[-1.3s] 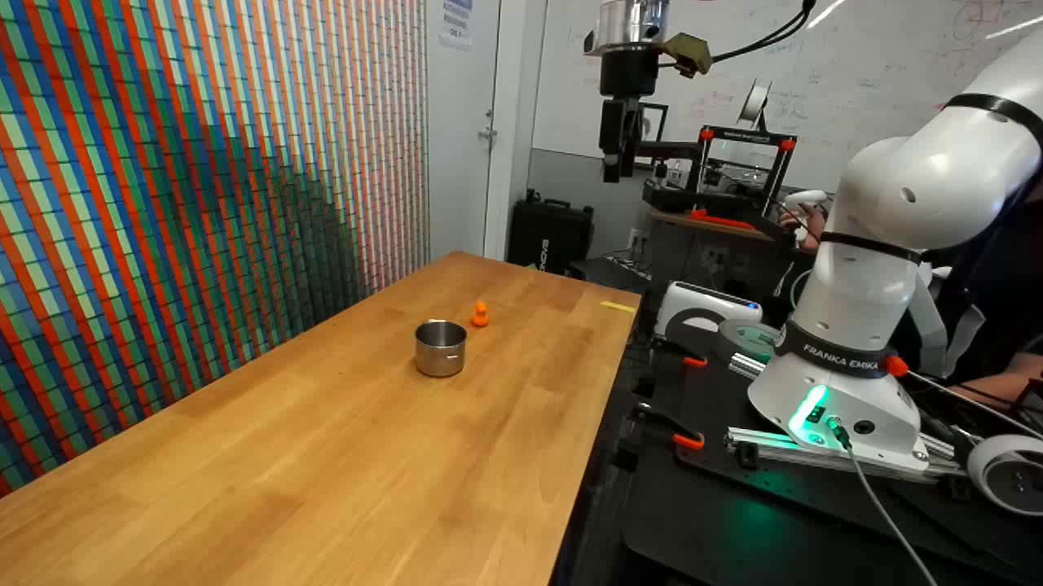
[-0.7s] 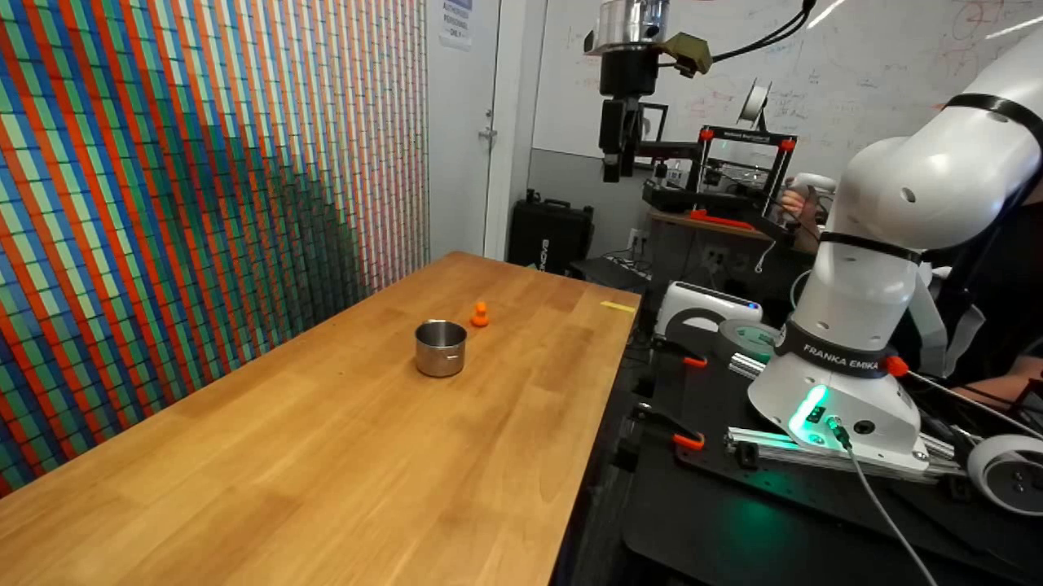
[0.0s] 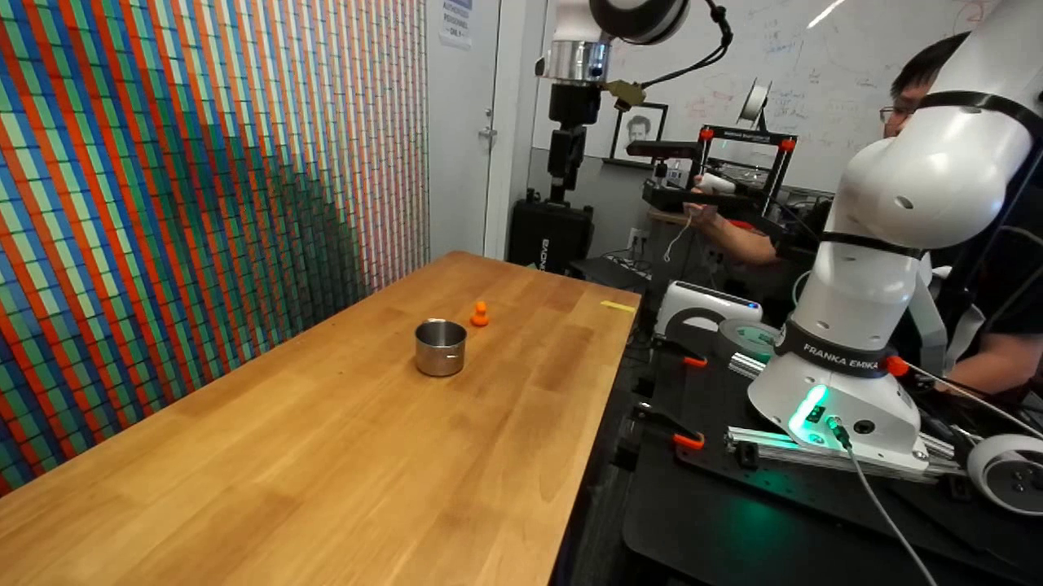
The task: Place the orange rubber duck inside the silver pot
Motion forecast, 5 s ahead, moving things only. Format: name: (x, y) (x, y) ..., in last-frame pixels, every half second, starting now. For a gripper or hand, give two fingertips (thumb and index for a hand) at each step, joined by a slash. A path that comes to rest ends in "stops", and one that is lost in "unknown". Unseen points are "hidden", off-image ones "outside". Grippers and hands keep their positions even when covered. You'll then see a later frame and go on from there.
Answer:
orange rubber duck: (479, 314) (479, 314) (479, 314) (479, 314) (479, 314) (479, 314) (482, 313) (485, 312) (475, 305) (466, 296) (460, 286)
operator's hand: (699, 190)/(686, 207) (688, 216)/(674, 231) (698, 214)/(684, 230) (708, 204)/(696, 220) (684, 202)/(673, 213) (684, 208)/(672, 218) (683, 208)/(670, 218) (683, 206)/(670, 216) (711, 177)/(696, 186) (735, 154)/(719, 164) (738, 159)/(721, 169)
gripper: (569, 190)/(559, 200) (518, 226)/(504, 239) (521, 248)/(495, 259) (532, 263)/(502, 271) (526, 294)/(491, 300) (500, 298)/(463, 300) (513, 307)/(479, 310) (494, 321)/(476, 324) (490, 319)/(475, 321) (470, 304)/(453, 305) (467, 296)/(450, 298)

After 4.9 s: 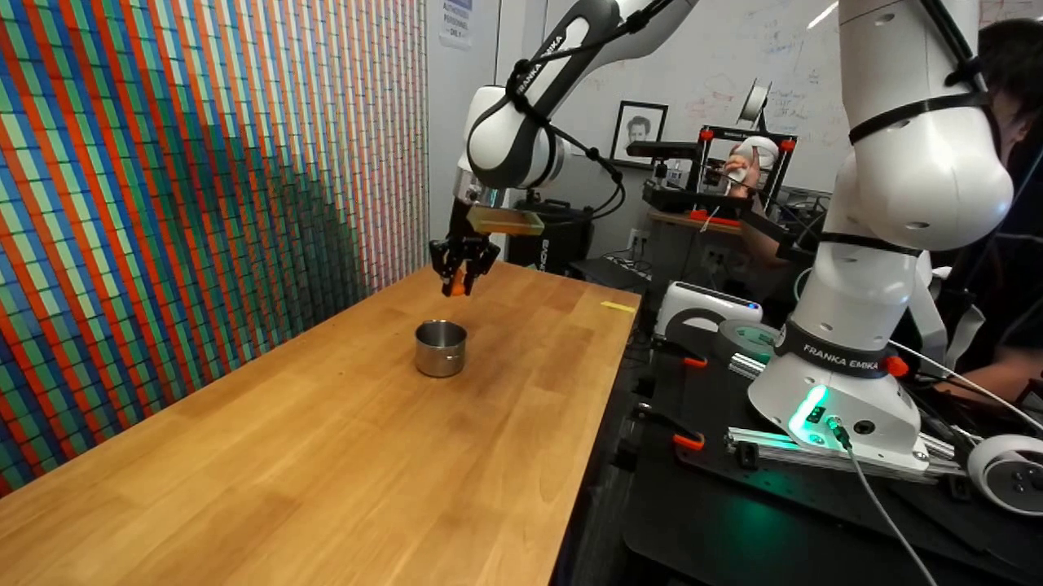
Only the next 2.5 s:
orange rubber duck: (458, 283) (459, 303) (447, 343) hidden hidden hidden
operator's hand: (741, 158)/(725, 168) (727, 162)/(711, 173) (714, 164)/(697, 177) (733, 135)/(717, 132) (743, 114)/(727, 101) (745, 106)/(728, 91)
gripper: (465, 294)/(447, 295) (470, 304)/(454, 306) (467, 301)/(443, 304) (475, 296)/(440, 301) (499, 252)/(468, 260) (496, 227)/(466, 235)

